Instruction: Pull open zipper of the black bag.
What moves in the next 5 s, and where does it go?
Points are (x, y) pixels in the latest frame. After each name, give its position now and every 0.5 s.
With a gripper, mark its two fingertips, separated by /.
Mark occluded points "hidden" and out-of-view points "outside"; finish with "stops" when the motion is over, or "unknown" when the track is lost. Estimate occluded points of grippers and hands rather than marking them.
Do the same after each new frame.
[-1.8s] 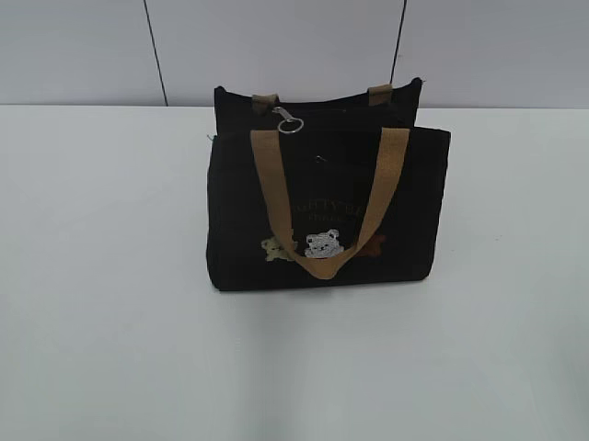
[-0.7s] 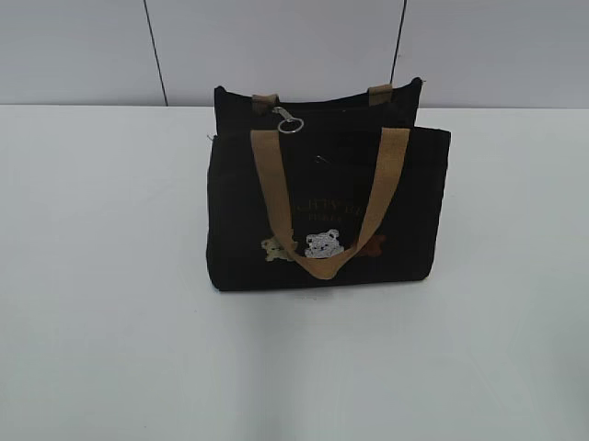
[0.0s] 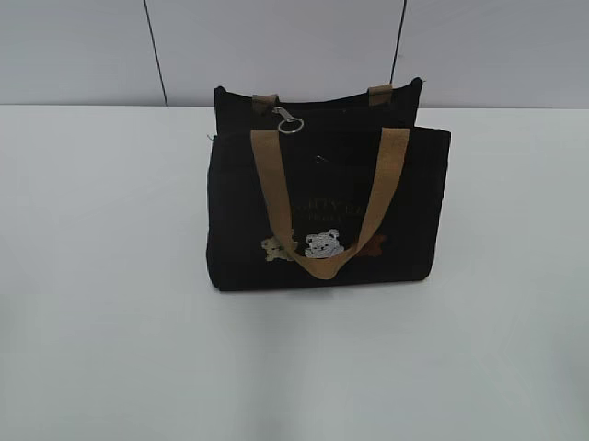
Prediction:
robot's left gripper: outside outside (73, 106)/(115, 115) (147, 99)/(168, 112) (175, 110)/(191, 123) (200, 115)/(215, 131) (225, 104)/(234, 122) (237, 105)/(245, 124) (232, 112)/(241, 128) (233, 117)/(238, 124) (235, 121)/(236, 122)
robot's right gripper: outside outside outside outside outside outside outside outside outside outside (435, 114)/(454, 60)

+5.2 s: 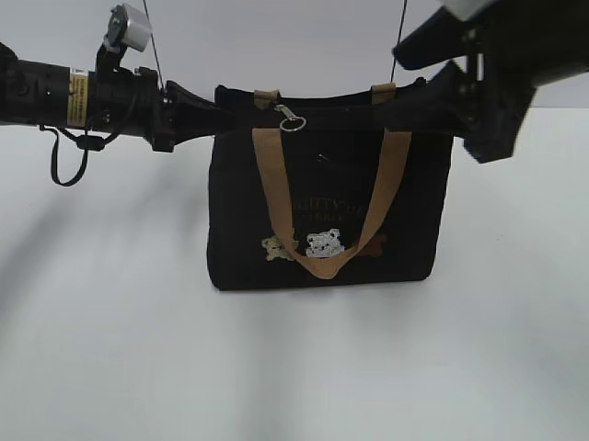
black tote bag with tan handles: (326, 189) (327, 189) (327, 189) (327, 189) (328, 188) (328, 188) (329, 187) (335, 183) (340, 180) (340, 177) (338, 175)
robot's right gripper: (385, 117)/(398, 63) (300, 153)/(300, 97) (294, 147)/(294, 96) (294, 139)/(294, 107) (294, 127)/(294, 119) (295, 118)/(295, 118) (297, 99)/(297, 99) (300, 89)/(300, 89) (338, 73)/(338, 73) (367, 70)/(367, 70) (389, 64)/(389, 64)

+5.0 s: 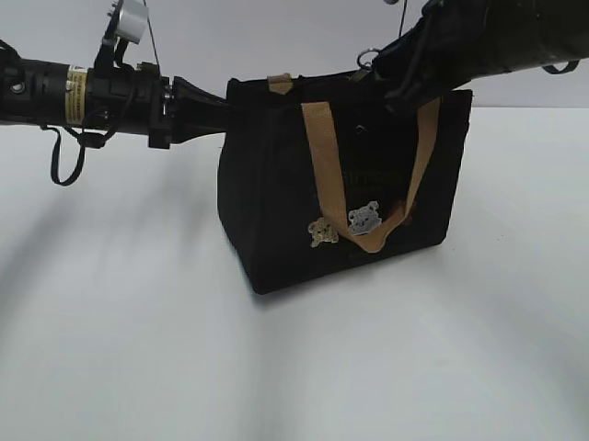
black tote bag with tan handles: (338, 175) (338, 172) (338, 171) (336, 167) (327, 169) (326, 174) stops
robot's left gripper: (243, 116)/(244, 118) (243, 118)/(244, 119) (237, 120)/(238, 122) (240, 90)/(241, 92) (238, 85)/(243, 97) (212, 52)/(222, 68) (176, 31)/(194, 40) (176, 34)/(195, 38) (177, 15)/(195, 18) (186, 14)/(204, 16) (188, 15)/(205, 16)
robot's right gripper: (389, 64)/(389, 64) (438, 55)/(438, 55) (463, 43)/(463, 43) (423, 70)/(423, 70) (418, 77)/(425, 73) (433, 61)/(466, 26) (519, 73)/(561, 49) outside outside outside outside

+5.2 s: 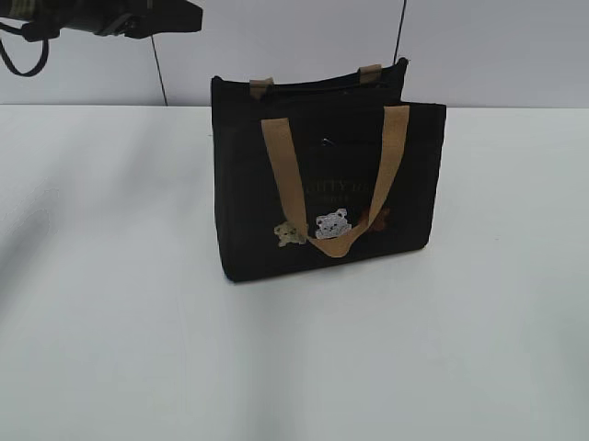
robot's left gripper: (188, 15)/(205, 16) (191, 16)/(207, 17) (193, 17)/(210, 18) (177, 11)/(196, 12) outside (41, 26)/(73, 28) outside outside outside outside outside

